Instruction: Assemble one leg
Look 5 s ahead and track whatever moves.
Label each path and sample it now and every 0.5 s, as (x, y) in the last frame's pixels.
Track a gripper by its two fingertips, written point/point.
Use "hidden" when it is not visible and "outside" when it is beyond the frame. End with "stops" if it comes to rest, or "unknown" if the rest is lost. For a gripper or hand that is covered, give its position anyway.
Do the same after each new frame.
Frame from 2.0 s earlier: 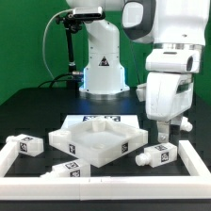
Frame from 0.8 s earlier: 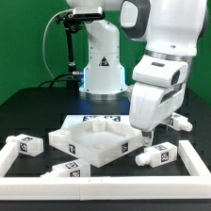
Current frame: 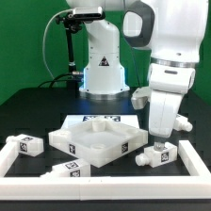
white table leg with tags: (158, 155) (158, 155) (158, 154) (159, 151) (159, 141) (157, 126) (156, 110) (156, 110) (156, 114) (159, 118) (156, 122)
gripper: (160, 149)/(162, 138) (157, 152)/(159, 140) (156, 163)/(158, 149) (156, 160)/(157, 151) (150, 133)/(154, 129) (147, 131)/(153, 127) (148, 114)/(157, 112) (147, 111)/(157, 109) (147, 116)/(159, 115) (153, 118)/(165, 117) (148, 125)/(159, 124)

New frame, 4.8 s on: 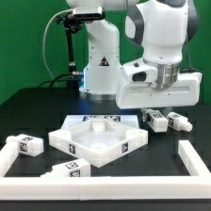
white table leg with tags: (156, 120) (156, 123) (155, 126) stops
white square tabletop: (98, 140) (98, 140) (98, 140) (98, 140) (98, 140) (98, 140) (98, 140) (97, 140) (98, 139) (104, 137) (105, 133)
gripper: (150, 122)/(160, 121) (148, 126)/(159, 125) (142, 126)/(165, 124) (125, 115)/(148, 110) (124, 118)/(146, 113) (114, 123)/(135, 117) (110, 132)/(129, 125) (116, 130)/(123, 128) (119, 129)/(120, 128) (124, 121)/(125, 121) (122, 119)/(124, 118)

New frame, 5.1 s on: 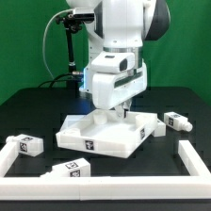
white square tabletop: (107, 133) (124, 132) (142, 139) (141, 146) (141, 154) (144, 160) (148, 161) stops
gripper: (123, 118)/(124, 117) (133, 117)/(134, 116) (141, 125)/(140, 124) (142, 128)/(142, 127) (133, 140)/(133, 139) (135, 145)/(135, 145) (139, 146)/(139, 145) (139, 148)/(138, 143) (139, 147)/(139, 135) (136, 135)/(151, 126) (144, 130)/(168, 125)

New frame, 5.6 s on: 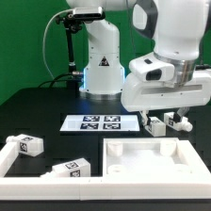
white table leg with tags: (155, 126) (155, 126) (155, 126) (155, 126) (155, 126) (155, 126) (159, 122) (158, 114) (163, 104) (169, 115) (172, 125)
gripper: (149, 124)/(175, 121) (150, 120)/(175, 119) (148, 123)/(173, 123) (148, 126)/(173, 126) (146, 129)/(170, 129) (151, 130)/(165, 130) (157, 122)/(169, 120) (153, 116)/(166, 114) (158, 98)/(173, 96) (168, 108)/(183, 106) (167, 112)/(182, 111)

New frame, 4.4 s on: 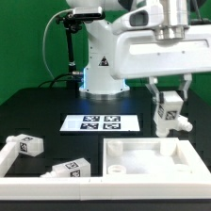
white table leg with tags: (168, 112) (171, 123) (175, 132) (178, 140) (181, 147) (182, 152) stops
gripper: (166, 106)/(181, 104) (167, 112)/(182, 111) (173, 122)/(188, 121) (178, 133)/(193, 131) (177, 139)/(191, 137) (172, 139)/(196, 137) (168, 140)/(202, 135) (168, 147)/(203, 140) (173, 148)/(197, 143) (174, 147)/(192, 146) (169, 145)/(182, 148)

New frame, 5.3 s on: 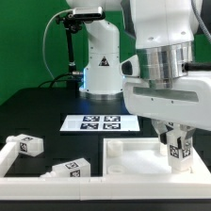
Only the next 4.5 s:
gripper: (168, 144)/(182, 148) (170, 141)/(209, 141) (166, 147)/(202, 141) (176, 145)/(193, 143) (172, 144)/(189, 146) (172, 143)/(183, 147) (173, 142)/(183, 148) (173, 138)/(209, 142) (165, 148)/(202, 144) (173, 149)/(195, 147)

